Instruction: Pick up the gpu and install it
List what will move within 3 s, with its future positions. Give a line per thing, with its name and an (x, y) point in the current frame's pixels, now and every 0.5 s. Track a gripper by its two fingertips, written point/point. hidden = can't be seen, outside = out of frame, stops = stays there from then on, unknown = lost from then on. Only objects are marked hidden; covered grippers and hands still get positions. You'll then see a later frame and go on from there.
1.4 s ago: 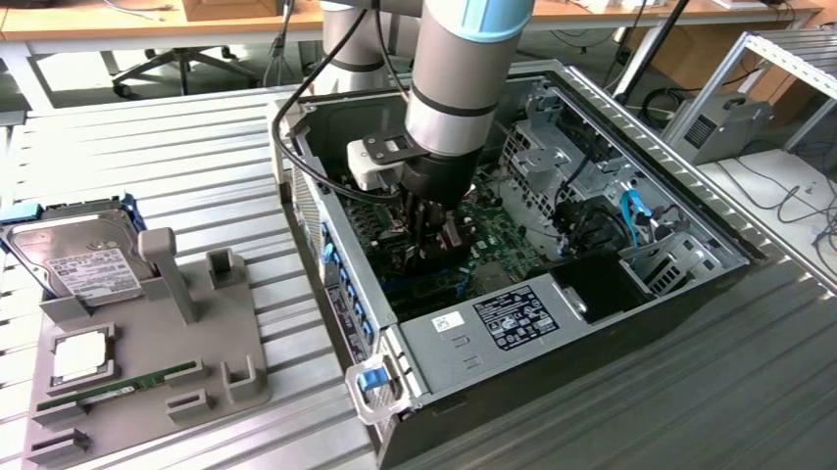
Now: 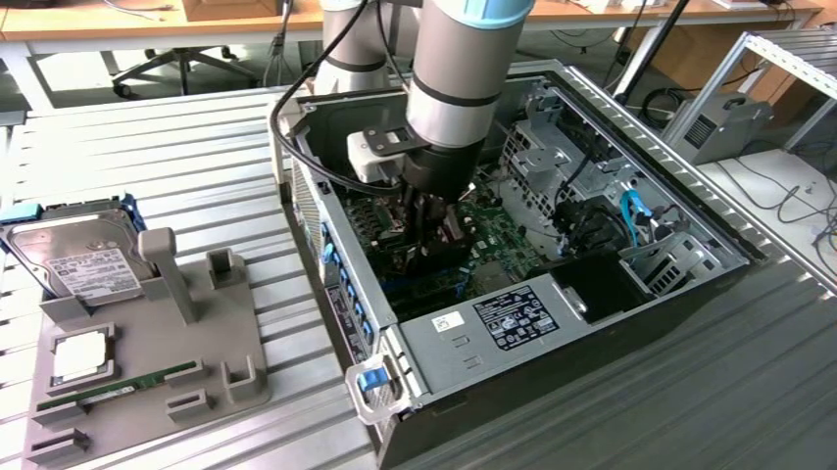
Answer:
gripper: (411, 241)/(421, 260) (412, 232)/(423, 251) (413, 226)/(424, 245) (417, 228)/(423, 238) (436, 229)/(436, 229) (449, 225)/(450, 225) (454, 224)/(454, 224)

